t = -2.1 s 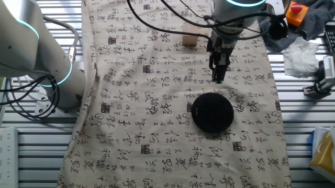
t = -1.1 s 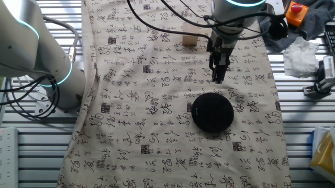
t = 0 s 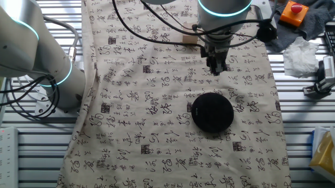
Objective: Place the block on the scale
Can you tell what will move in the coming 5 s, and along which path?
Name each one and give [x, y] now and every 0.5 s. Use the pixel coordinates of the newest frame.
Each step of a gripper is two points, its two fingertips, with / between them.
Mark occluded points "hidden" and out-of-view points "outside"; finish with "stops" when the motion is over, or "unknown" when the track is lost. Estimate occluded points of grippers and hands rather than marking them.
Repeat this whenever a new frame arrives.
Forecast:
gripper: [212, 63]/[213, 72] [213, 68]/[213, 68] [213, 67]/[213, 67] [212, 64]/[213, 69] [212, 54]/[215, 71] [219, 47]/[223, 69] [219, 46]/[223, 67] [219, 47]/[224, 68] [219, 47]/[224, 68] [219, 49]/[224, 67] [218, 51]/[224, 66]

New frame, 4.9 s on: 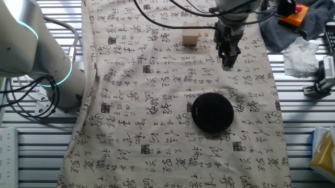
gripper: [219, 51]/[224, 66] [218, 51]/[225, 66] [218, 51]/[225, 65] [217, 51]/[224, 65] [218, 48]/[224, 62] [213, 39]/[217, 53] [208, 31]/[212, 45] [205, 26]/[207, 40] [205, 25]/[206, 39] [204, 22]/[205, 36] [200, 20]/[200, 34]

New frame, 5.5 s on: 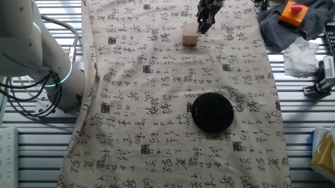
gripper: [197, 20]/[197, 33] [198, 20]/[198, 33] [197, 20]/[198, 33] [196, 21]/[199, 33] [195, 21]/[201, 33] [195, 21]/[201, 34] [192, 22]/[197, 36] [191, 20]/[195, 39] [189, 21]/[190, 41] [188, 24]/[190, 39] [187, 21]/[192, 39]

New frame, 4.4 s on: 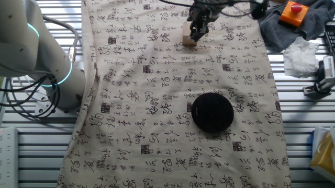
gripper: [189, 23]/[190, 41] [188, 22]/[192, 40] [187, 19]/[193, 38] [192, 18]/[196, 34] [195, 18]/[198, 33] [194, 19]/[197, 35] [194, 19]/[197, 35] [193, 19]/[197, 35] [192, 20]/[196, 36] [192, 19]/[198, 36] [192, 19]/[199, 35]

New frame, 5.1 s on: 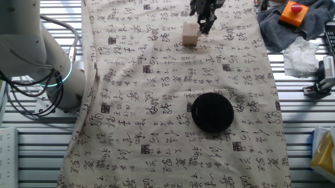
gripper: [191, 19]/[198, 36] [192, 19]/[198, 36] [192, 19]/[197, 36] [192, 19]/[197, 36] [190, 18]/[196, 35] [192, 22]/[194, 36] [191, 26]/[193, 39] [192, 24]/[193, 42] [193, 27]/[192, 40] [194, 28]/[193, 41] [193, 23]/[192, 36]

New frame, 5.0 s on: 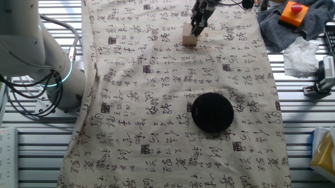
wooden block: [190, 34] [190, 34] [190, 34] [190, 34] [190, 34] [190, 34] [190, 34] [193, 35] [195, 36] [197, 39] [202, 51]
gripper: [193, 23]/[192, 36] [193, 23]/[192, 36] [192, 23]/[192, 38] [194, 21]/[193, 41] [194, 22]/[194, 43] [194, 24]/[195, 44] [194, 27]/[195, 43] [193, 29]/[195, 41] [195, 27]/[198, 39] [200, 35]/[205, 47] [205, 46]/[211, 59]

